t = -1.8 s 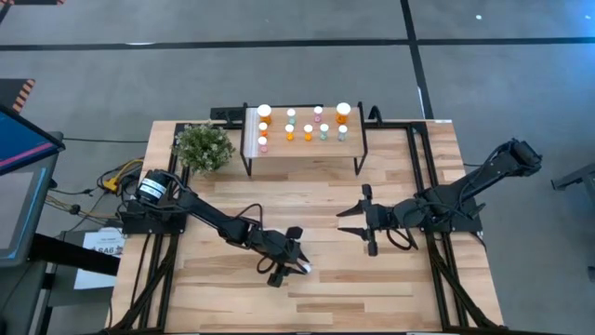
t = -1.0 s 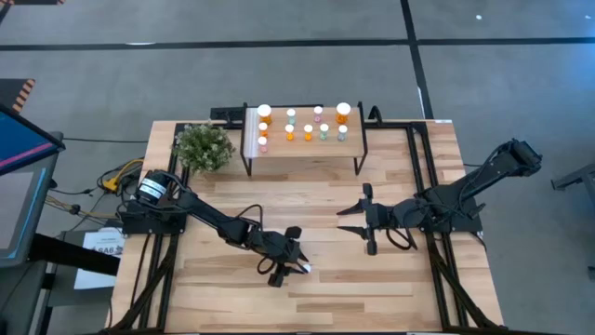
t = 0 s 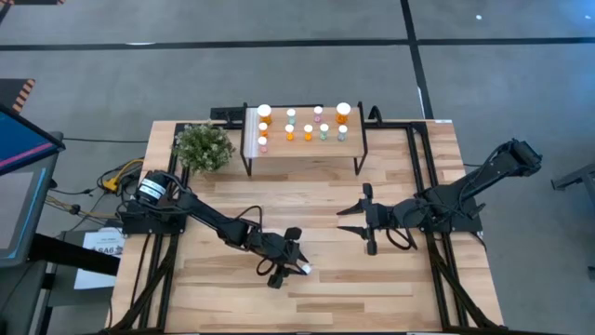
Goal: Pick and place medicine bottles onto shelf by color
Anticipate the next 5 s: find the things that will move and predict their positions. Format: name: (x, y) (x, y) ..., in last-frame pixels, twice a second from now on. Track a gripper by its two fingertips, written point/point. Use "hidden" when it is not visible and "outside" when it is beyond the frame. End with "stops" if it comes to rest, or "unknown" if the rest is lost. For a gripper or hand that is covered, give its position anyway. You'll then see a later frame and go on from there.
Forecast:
pink medicine bottle with white cap: (306, 270) (306, 270) (306, 270) (306, 270) (306, 270) (306, 269) (308, 263) (308, 212) (305, 160) (304, 145) (304, 145)
robot's left gripper: (308, 263)/(304, 274) (309, 263)/(305, 274) (302, 263)/(298, 274) (308, 260)/(301, 277) (313, 265)/(306, 281) (312, 268)/(308, 277) (311, 268)/(309, 273) (317, 212)/(317, 219) (307, 148)/(309, 154) (306, 141)/(308, 146) (306, 141)/(308, 146)

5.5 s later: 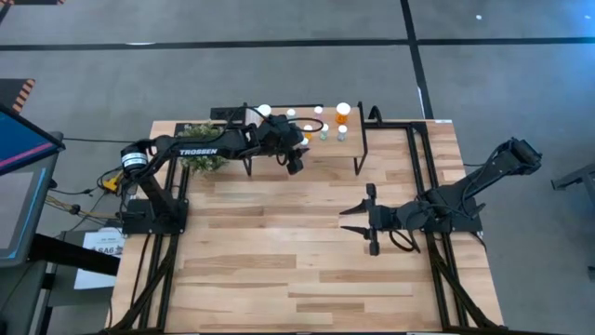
robot's left gripper: (305, 140)/(308, 148) (308, 133)/(311, 143) (294, 126)/(298, 136) (241, 158)/(241, 162) (221, 175)/(221, 177) (222, 186)/(222, 187) (232, 205)/(231, 206) (232, 203)/(232, 203) stops
robot's right gripper: (341, 227)/(340, 214) (341, 228)/(340, 214) (341, 228)/(341, 215) (352, 214)/(352, 200) (367, 198)/(366, 190) (377, 188)/(377, 182) (372, 186)/(372, 186) stops

